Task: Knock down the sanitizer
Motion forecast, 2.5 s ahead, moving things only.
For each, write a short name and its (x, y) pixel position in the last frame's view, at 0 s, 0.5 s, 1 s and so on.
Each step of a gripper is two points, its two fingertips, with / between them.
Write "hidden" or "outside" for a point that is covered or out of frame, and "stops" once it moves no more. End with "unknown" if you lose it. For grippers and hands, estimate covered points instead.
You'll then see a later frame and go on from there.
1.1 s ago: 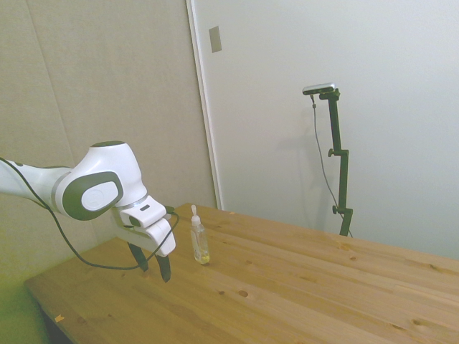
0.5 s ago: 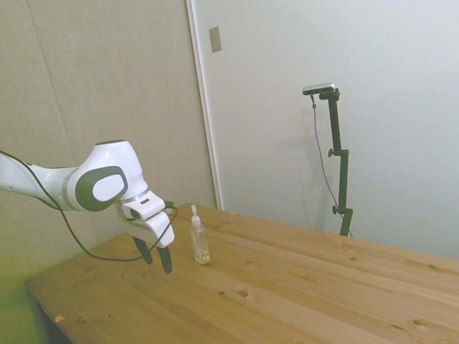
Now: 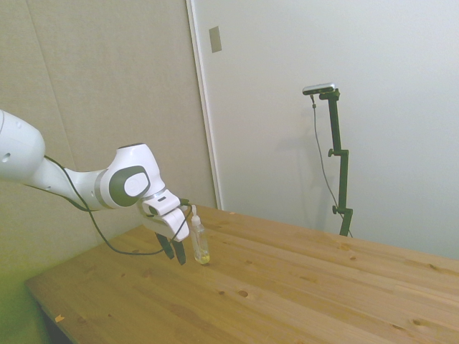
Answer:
clear sanitizer pump bottle: (200, 239) (200, 239) (204, 239) (213, 239) stops
robot gripper: (171, 259)/(182, 264) (183, 257)/(189, 260) (195, 249)/(197, 249) (214, 236)/(216, 237) (210, 233)/(212, 233) (196, 234)/(199, 234)

